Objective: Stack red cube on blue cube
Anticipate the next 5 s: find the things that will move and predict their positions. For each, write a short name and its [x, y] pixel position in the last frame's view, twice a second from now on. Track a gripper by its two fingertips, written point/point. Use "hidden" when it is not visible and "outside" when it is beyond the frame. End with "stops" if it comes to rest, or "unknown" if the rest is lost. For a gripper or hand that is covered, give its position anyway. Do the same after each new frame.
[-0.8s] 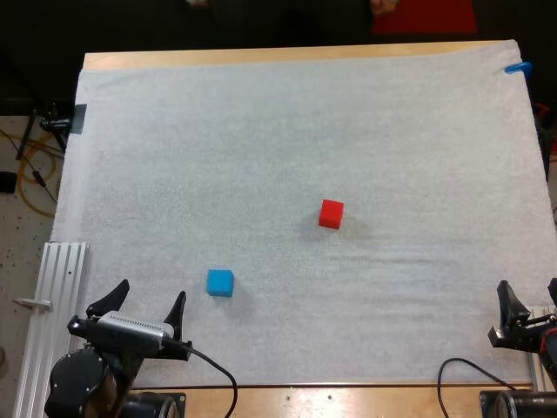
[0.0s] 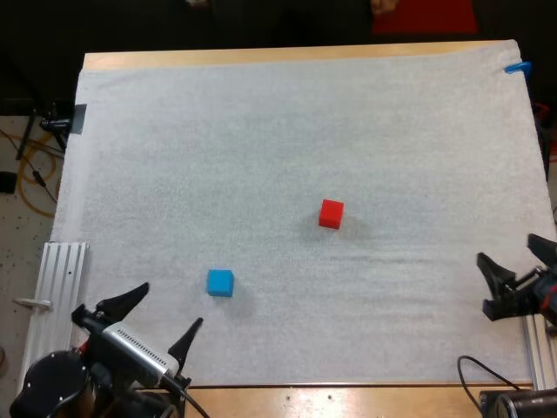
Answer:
robot's left gripper: [147, 294]/[195, 321] [171, 292]/[213, 325] [171, 292]/[214, 324] [171, 292]/[214, 324] [171, 292]/[214, 324] [167, 304]/[209, 335] [135, 321]/[184, 338] [126, 318]/[177, 333] stops
robot's right gripper: [481, 262]/[528, 233] [400, 229]/[425, 188] [347, 196]/[366, 161] [326, 222]/[342, 190] [325, 218]/[338, 194] [295, 218]/[305, 189] [226, 267]/[227, 234] [211, 280]/[212, 249] stops

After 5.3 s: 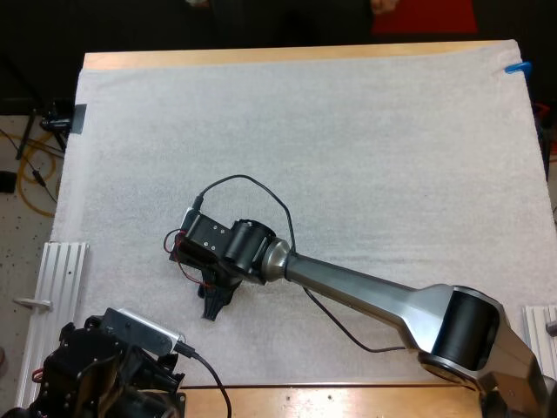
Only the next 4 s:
robot's left gripper: [126, 318]/[176, 333] [126, 318]/[176, 333] [132, 278]/[184, 293] [128, 220]/[183, 230] [109, 204]/[165, 208] [80, 257]/[142, 264] [108, 295]/[163, 303] [122, 292]/[174, 299] [122, 292]/[174, 298]
robot's right gripper: [210, 287]/[210, 256] [210, 296]/[212, 247] [214, 225]/[233, 173] [364, 139]/[406, 106] [493, 186]/[555, 164] [515, 266]/outside [510, 284]/outside [495, 289]/outside [493, 294]/outside

